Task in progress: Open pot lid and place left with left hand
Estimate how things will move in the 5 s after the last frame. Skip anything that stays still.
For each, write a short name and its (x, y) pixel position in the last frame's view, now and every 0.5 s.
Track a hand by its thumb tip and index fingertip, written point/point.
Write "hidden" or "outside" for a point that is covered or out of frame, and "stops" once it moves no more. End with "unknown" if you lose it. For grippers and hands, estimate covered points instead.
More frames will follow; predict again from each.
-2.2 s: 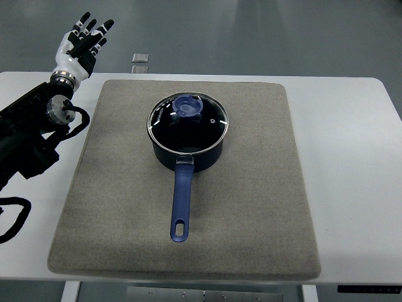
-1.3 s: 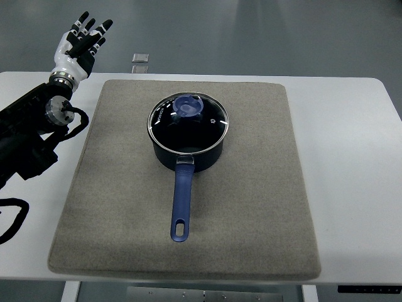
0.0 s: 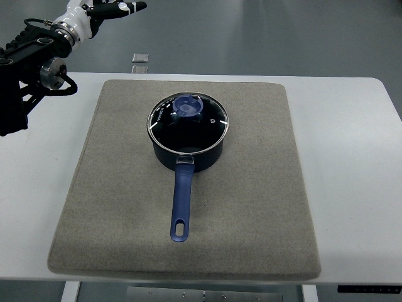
white and black robot hand: (145, 5)/(128, 0) (169, 53)/(183, 9) (168, 80)/(212, 35) (157, 104)/(209, 78) (148, 103)/(204, 93) (167, 107)/(224, 95) (164, 116)/(221, 108) (161, 118)/(217, 108) (159, 117)/(214, 106) (160, 111)/(214, 102) (163, 117)/(217, 107)

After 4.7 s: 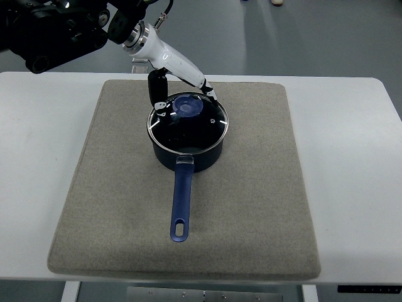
glass lid with blue knob: (188, 122) (188, 122) (188, 122) (188, 122) (188, 122) (187, 123) (187, 125) (190, 120) (187, 106) (176, 90) (142, 84)
white and black robot hand: (161, 116)/(217, 105) (164, 118)/(217, 108) (161, 117)/(213, 107) (165, 116)/(211, 107) (170, 115)/(209, 108) (171, 117)/(208, 110) (171, 118)/(207, 112) (176, 114)/(210, 108) (175, 100)/(207, 94) (170, 87)/(192, 81) (137, 82)/(157, 75)

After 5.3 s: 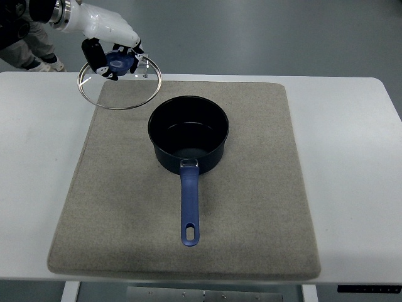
glass lid with blue knob: (120, 80) (114, 101) (113, 109) (105, 112) (108, 117) (112, 120) (119, 124) (121, 124) (123, 123) stops
white and black robot hand: (116, 79)/(133, 71) (110, 100)/(127, 93) (108, 108)/(123, 100) (99, 111)/(114, 103) (102, 116)/(117, 108) (107, 119)/(121, 112) (115, 124)/(128, 117) (117, 124)/(129, 118) (120, 123)/(130, 117) (122, 125)/(146, 114) (131, 110)/(159, 93)

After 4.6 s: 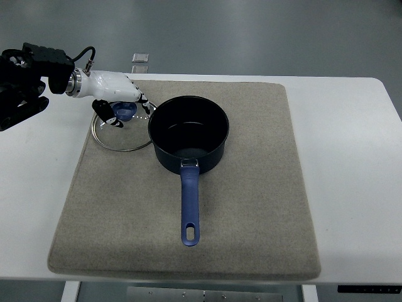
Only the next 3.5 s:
white and black robot hand: (122, 126)/(149, 114) (133, 107)/(161, 88) (147, 73)/(166, 43) (137, 24)/(132, 0) (99, 0)/(74, 0) (97, 1)/(66, 0) (101, 4)/(65, 0) (102, 15)/(65, 4)

